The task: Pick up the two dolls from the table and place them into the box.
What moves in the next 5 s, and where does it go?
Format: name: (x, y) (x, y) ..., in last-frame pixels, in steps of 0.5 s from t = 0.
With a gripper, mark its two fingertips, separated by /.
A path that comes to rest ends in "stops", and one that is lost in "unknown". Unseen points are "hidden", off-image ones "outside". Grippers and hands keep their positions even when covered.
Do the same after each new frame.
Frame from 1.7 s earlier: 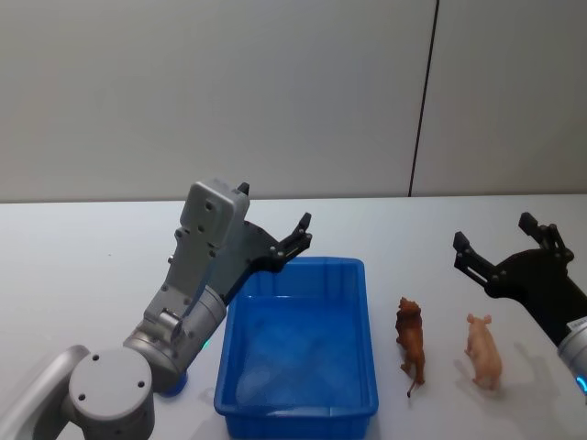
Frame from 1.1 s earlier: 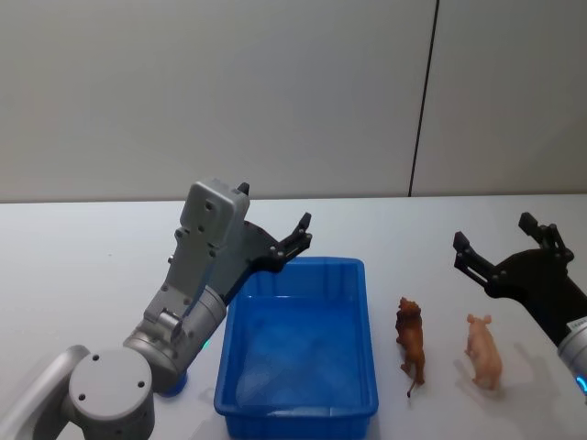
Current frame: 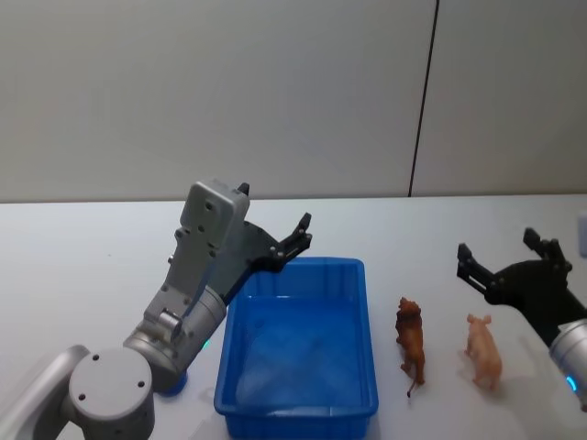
pink toy pig: (483, 351) (483, 351) (483, 351) (483, 349) (481, 340) (479, 331) (468, 305) (435, 278) (382, 280) (322, 296) (265, 355)
robot's right gripper: (462, 252)/(524, 236) (458, 287)/(517, 276) (449, 320)/(508, 311) (449, 347)/(507, 340) (454, 359)/(494, 355) (463, 350)/(485, 347) (456, 315)/(478, 311) (422, 293)/(443, 285) (371, 290)/(390, 279) (316, 302)/(334, 287) (275, 326)/(307, 293)

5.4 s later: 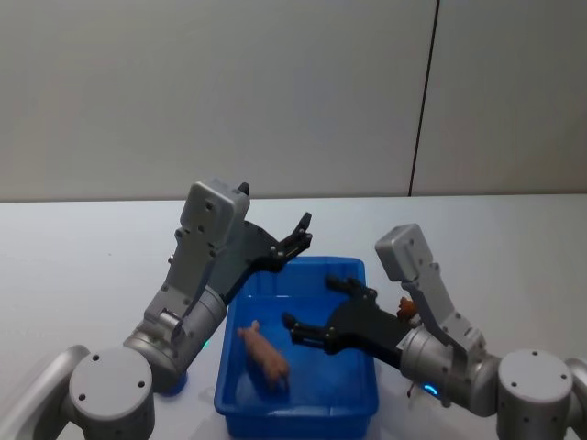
brown toy lion: (411, 339) (411, 339) (411, 339) (411, 339) (411, 339) (411, 339) (411, 335) (409, 313) (390, 285) (353, 269) (289, 328)
robot's right gripper: (288, 320)/(328, 283) (324, 308)/(371, 274) (375, 311)/(428, 286) (403, 328)/(458, 309) (399, 338)/(454, 322) (392, 344)/(438, 331) (402, 351)/(423, 345) (404, 332)/(421, 327) (386, 297)/(403, 290) (347, 289)/(362, 279) (292, 306)/(320, 283)

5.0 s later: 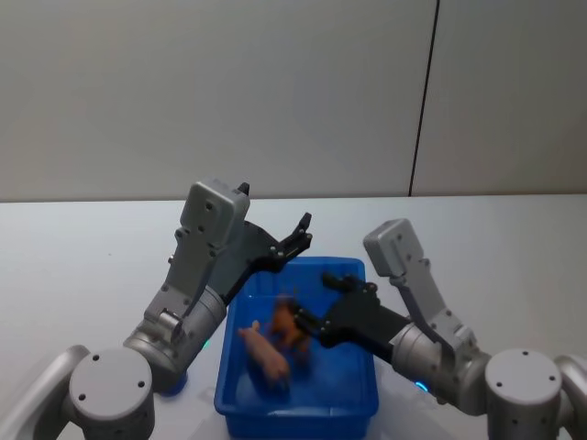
brown toy lion: (289, 328) (277, 331) stops
robot's left gripper: (246, 185)/(305, 215) (246, 185)/(305, 215) (246, 185)/(305, 215) (246, 185)/(305, 215) (234, 189)/(293, 217) (191, 212)/(250, 234) (158, 246)/(214, 264) (136, 280)/(192, 294) (131, 307)/(186, 318) (136, 328)/(190, 338) (144, 338)/(191, 346)
robot's right gripper: (292, 306)/(320, 283) (285, 305)/(328, 270) (324, 285)/(374, 255) (376, 280)/(431, 258) (396, 281)/(453, 262) (402, 282)/(459, 263) stops

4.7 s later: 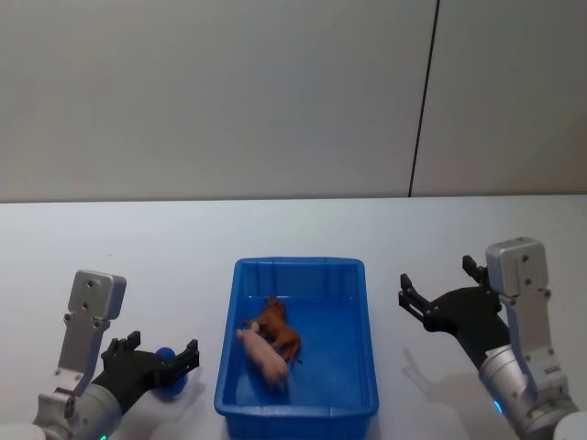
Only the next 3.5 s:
blue toy duck: (168, 371) (167, 370) (166, 368) (179, 331) (212, 283) (259, 295) (308, 328) (327, 342)
robot's left gripper: (138, 334)/(192, 343) (150, 342)/(186, 348) (158, 346)/(174, 348) (172, 315)/(184, 317) (209, 259)/(220, 263) (257, 242)/(269, 248) (289, 241)/(320, 261) (296, 241)/(339, 271)

